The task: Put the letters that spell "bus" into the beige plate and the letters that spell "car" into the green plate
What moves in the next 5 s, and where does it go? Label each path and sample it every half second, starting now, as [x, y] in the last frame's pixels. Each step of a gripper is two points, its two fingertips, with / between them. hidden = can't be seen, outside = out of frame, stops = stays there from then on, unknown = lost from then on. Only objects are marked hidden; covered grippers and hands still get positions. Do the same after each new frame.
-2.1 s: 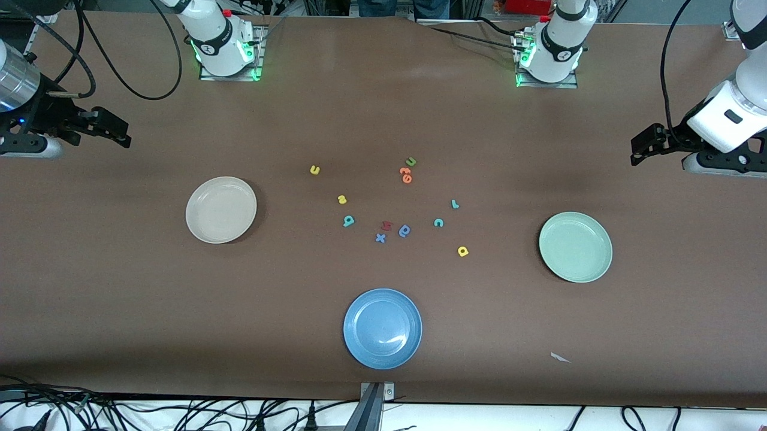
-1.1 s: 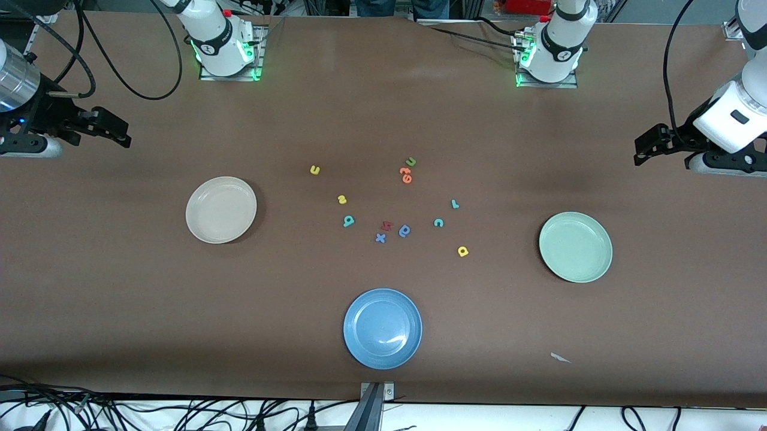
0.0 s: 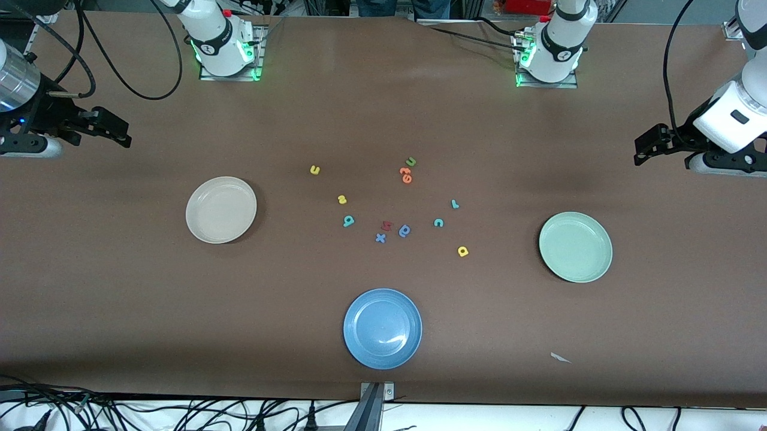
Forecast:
robot's right gripper: [82, 141]/[128, 144] [82, 142]/[128, 144] [82, 142]/[128, 144] [82, 142]/[128, 144] [82, 142]/[128, 144] [82, 142]/[128, 144] [82, 142]/[128, 144] [82, 142]/[128, 144] [86, 144]/[131, 146] [95, 150]/[139, 151] [154, 164]/[196, 161]

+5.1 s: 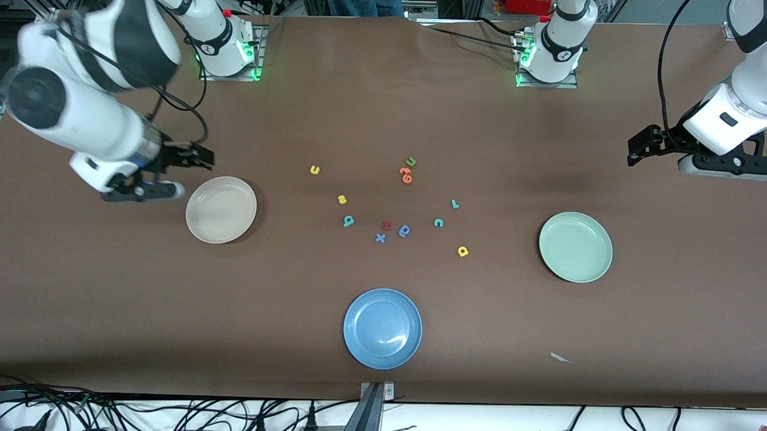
yellow letter u: [315, 170] [315, 170] [315, 170] hidden hidden hidden hidden hidden [217, 199] stops
robot's left gripper: [630, 162]/[676, 166] [588, 187]/[630, 192] [512, 217]/[548, 219] [474, 213]/[507, 213] [452, 204]/[483, 202] [442, 207]/[469, 202] [444, 209]/[464, 205] [446, 208]/[459, 205] stops
robot's right gripper: [166, 169]/[207, 167] [244, 179]/[278, 186] [286, 168]/[307, 178] [302, 168]/[319, 176] [308, 170]/[320, 176] [311, 174]/[318, 178] [252, 191]/[260, 193] [213, 197]/[226, 198] [223, 199]/[255, 199] [290, 199]/[322, 191] [328, 199]/[344, 196]

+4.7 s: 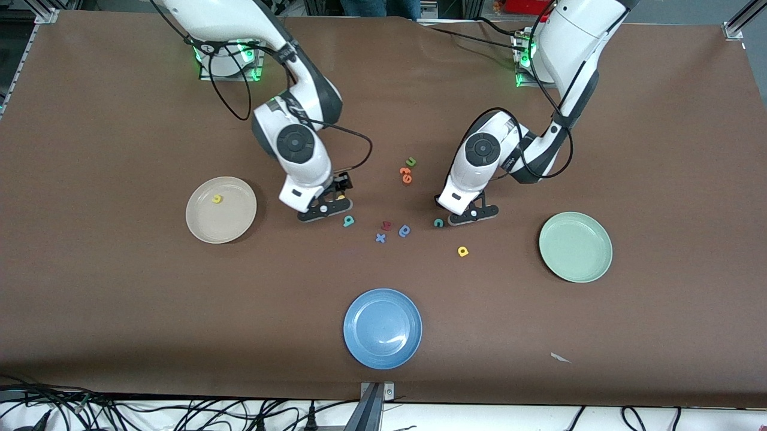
yellow letter s: [342, 199] [342, 199] [342, 199] [342, 199] hidden hidden hidden [223, 212] stops
robot's left gripper: [449, 207]/[456, 206] [450, 207]/[455, 206] [459, 209]/[464, 208] [503, 237]/[509, 236] [564, 251]/[571, 252] [563, 253]/[587, 257] [494, 252]/[526, 249] [454, 253]/[483, 243] [456, 258]/[479, 248] [456, 258]/[474, 250] [453, 256]/[469, 248]
robot's right gripper: [311, 200]/[340, 193] [330, 199]/[345, 196] [334, 201]/[349, 198] [335, 203]/[342, 202] [280, 206]/[288, 205] [215, 207]/[224, 206] [211, 209]/[236, 206] [272, 205]/[303, 208] [322, 210]/[344, 223] [341, 210]/[358, 224] [342, 215]/[354, 226]

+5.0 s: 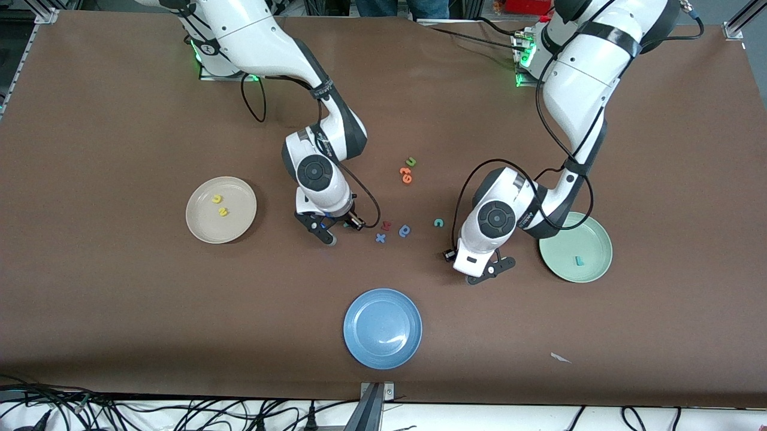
teal letter b: [349, 220] hidden hidden hidden hidden hidden hidden hidden hidden [235, 194] [235, 194]
robot's left gripper: [453, 256]/[469, 248] [455, 255]/[467, 249] [457, 254]/[465, 250] [485, 257]/[494, 255] [546, 261]/[556, 261] [568, 256]/[578, 257] [561, 246]/[584, 249] [497, 231]/[531, 236] [445, 215]/[475, 222] [429, 215]/[457, 220] [426, 217]/[450, 221]
robot's right gripper: [342, 215]/[354, 226] [340, 216]/[352, 227] [342, 220]/[348, 225] [313, 221]/[321, 225] [240, 213]/[249, 214] [224, 195]/[240, 195] [217, 200]/[252, 196] [198, 215]/[240, 209] [128, 172]/[173, 168] [108, 156]/[153, 152] [84, 149]/[130, 147]

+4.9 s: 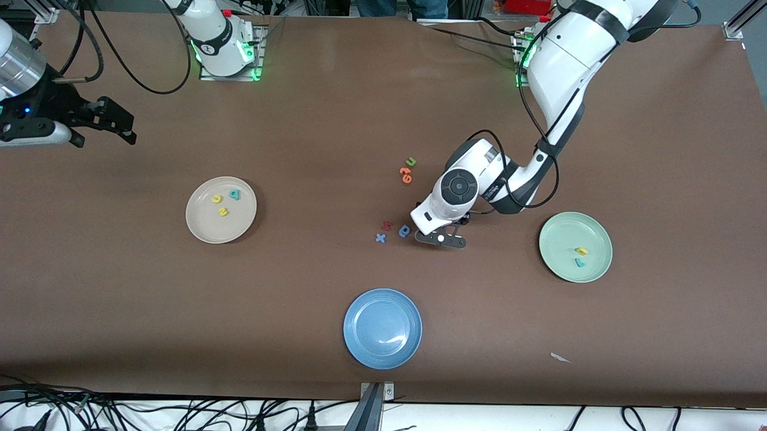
robot's left gripper: [425, 216]/[451, 220] [428, 218]/[447, 221] [433, 220]/[443, 221] [432, 223]/[441, 224] [478, 244]/[487, 245] [552, 241]/[562, 243] [555, 237]/[582, 243] [579, 240]/[615, 246] [610, 225]/[650, 230] [639, 172]/[688, 177] [645, 154]/[695, 159]
robot's right gripper: [86, 144]/[133, 141] [85, 155]/[132, 153] [81, 158]/[128, 157] [80, 160]/[127, 159] [79, 158]/[126, 157] [72, 158]/[120, 157] stops

